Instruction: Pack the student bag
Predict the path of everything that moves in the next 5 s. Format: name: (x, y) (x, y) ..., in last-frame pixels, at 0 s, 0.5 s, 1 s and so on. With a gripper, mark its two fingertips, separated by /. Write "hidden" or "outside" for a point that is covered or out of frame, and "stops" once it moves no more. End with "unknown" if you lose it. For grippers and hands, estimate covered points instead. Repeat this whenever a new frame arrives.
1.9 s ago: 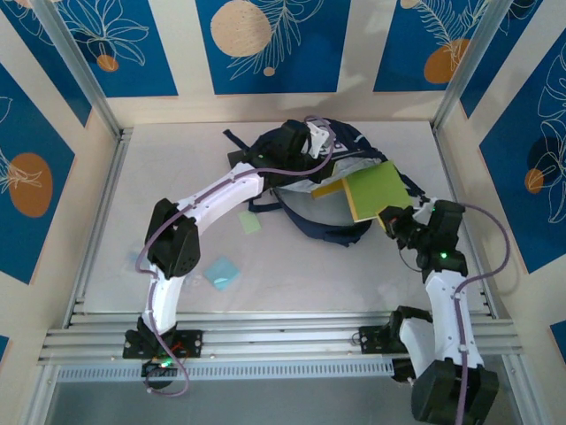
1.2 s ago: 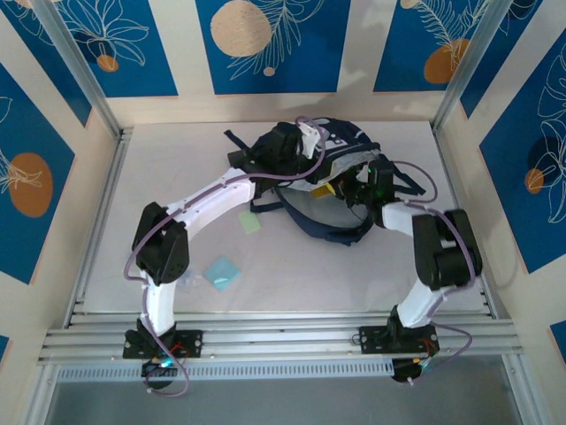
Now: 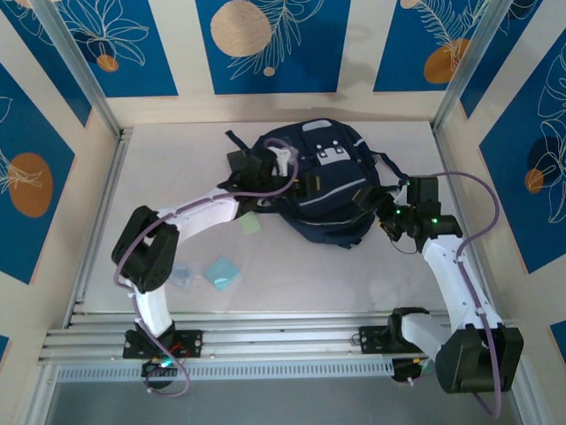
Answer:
navy blue backpack: (318, 181) (317, 181) (318, 180) (324, 175) (325, 174) (327, 175) (328, 175) (334, 180) (340, 187) (333, 183) (335, 183)
robot's left gripper: (301, 183)/(318, 182) (252, 176)/(268, 169) (267, 172)/(270, 171) (276, 186)/(276, 186) (282, 184)/(282, 183) (286, 188)/(286, 188) (283, 189)/(283, 189) (292, 178)/(292, 177) (283, 165)/(291, 160) (288, 200)/(302, 190) (297, 204)/(297, 204)
robot's right gripper: (357, 200)/(378, 221) (328, 216)/(350, 232) (323, 230)/(343, 245) (354, 210)/(368, 222) (321, 210)/(339, 217) (298, 220)/(311, 223) (306, 212)/(307, 212) (310, 229)/(310, 229) (329, 240)/(329, 240) (300, 218)/(300, 219) (303, 228)/(303, 228)

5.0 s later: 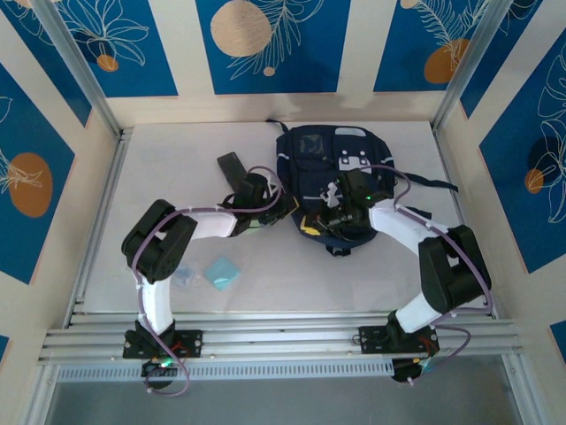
navy blue backpack: (335, 183) (334, 179) (325, 170) (320, 167) (314, 170) (309, 171) (306, 174) (305, 177) (311, 180) (317, 176) (322, 171)
robot's left gripper: (297, 204)/(297, 204) (283, 184)/(283, 184) (265, 204)/(281, 192) (283, 204)/(284, 203) (272, 205)/(274, 204) (272, 206)/(274, 205) (273, 214)/(275, 213) (271, 222)/(273, 221) (271, 219)/(272, 218) (270, 214)/(272, 213) (275, 198)/(277, 198)
robot's right gripper: (302, 228)/(303, 228) (349, 237)/(349, 237) (319, 212)/(319, 212) (296, 215)/(296, 215) (346, 223)/(347, 223) (363, 202)/(364, 202) (349, 194)/(366, 197) (333, 180)/(351, 184) (312, 208)/(329, 209) (325, 203)/(343, 208) (340, 189)/(352, 197)

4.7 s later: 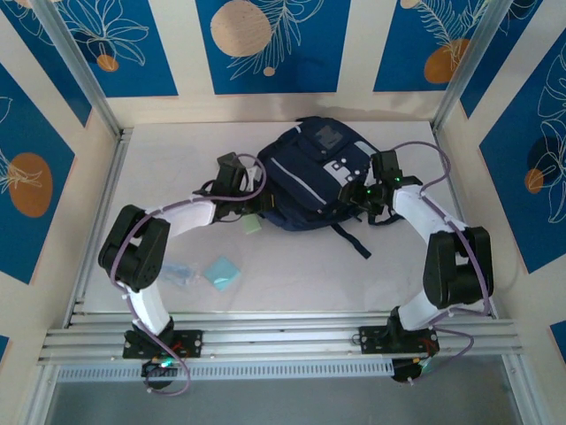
navy blue backpack: (318, 174) (326, 170) (331, 171) (324, 175) (319, 175) (317, 174) (317, 174) (318, 174) (323, 173) (325, 172) (328, 170)
robot's left gripper: (271, 202)/(272, 202) (277, 193)/(279, 193) (266, 179)/(282, 182) (263, 189)/(283, 199) (268, 193)/(288, 203) (307, 196)/(321, 205) (313, 209)/(325, 213) (309, 211)/(323, 214) (304, 208)/(318, 209) (312, 207)/(312, 207) (319, 204)/(326, 205)
robot's right gripper: (343, 198)/(358, 205) (339, 188)/(347, 194) (330, 197)/(335, 205) (326, 193)/(337, 207) (325, 195)/(326, 195) (329, 190)/(329, 190) (329, 189)/(329, 189) (327, 186)/(327, 186) (326, 187)/(327, 188) (330, 186)/(330, 186) (333, 184)/(333, 185)

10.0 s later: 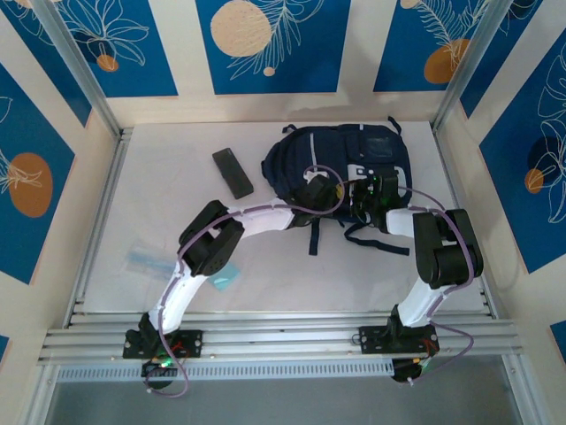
navy blue backpack: (339, 173) (337, 174) (338, 174) (338, 174) (337, 174) (339, 175) (342, 178) (342, 177) (345, 177) (348, 178) (350, 178)
robot's left gripper: (321, 203)/(330, 203) (327, 204)/(330, 204) (327, 206)/(328, 206) (307, 206)/(308, 206) (298, 203)/(298, 203) (320, 202)/(320, 202) (323, 211)/(323, 211) (310, 212)/(310, 212) (266, 186)/(267, 186) (289, 197)/(299, 203) (287, 191)/(300, 194)
robot's right gripper: (337, 187)/(337, 188) (335, 188)/(335, 188) (339, 189)/(339, 189) (340, 189)/(340, 189) (343, 182)/(343, 183) (347, 164)/(355, 184) (335, 194)/(341, 216) (332, 204)/(332, 204) (351, 205)/(351, 205) (351, 197)/(356, 202) (333, 204)/(341, 215)

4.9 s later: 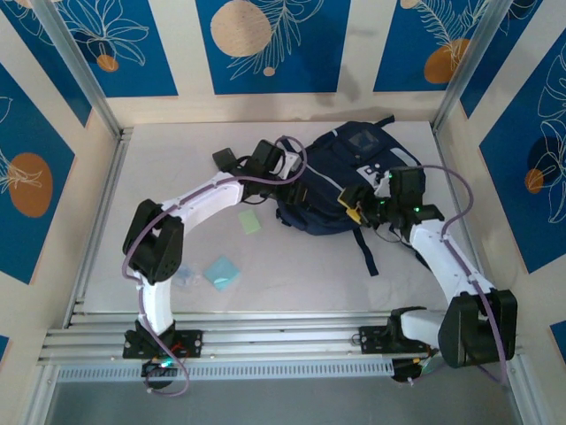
navy blue backpack: (350, 178) (351, 179) (353, 178) (356, 175) (357, 174) (358, 173) (358, 172) (354, 173) (325, 181) (320, 180) (320, 178)
robot's left gripper: (290, 190)/(302, 194) (287, 198)/(297, 200) (287, 201)/(296, 203) (297, 186)/(307, 190) (320, 198)/(331, 205) (320, 194)/(332, 202) (323, 194)/(323, 194) (309, 192)/(309, 192) (323, 210)/(324, 210) (334, 204)/(335, 204) (337, 203)/(337, 203)
robot's right gripper: (340, 199)/(348, 209) (325, 208)/(331, 220) (335, 214)/(335, 214) (348, 197)/(348, 198) (347, 196)/(347, 196) (347, 195)/(347, 195) (348, 193)/(348, 193) (350, 190)/(350, 190) (365, 188)/(365, 189) (361, 199)/(368, 223) (338, 219)/(341, 229)

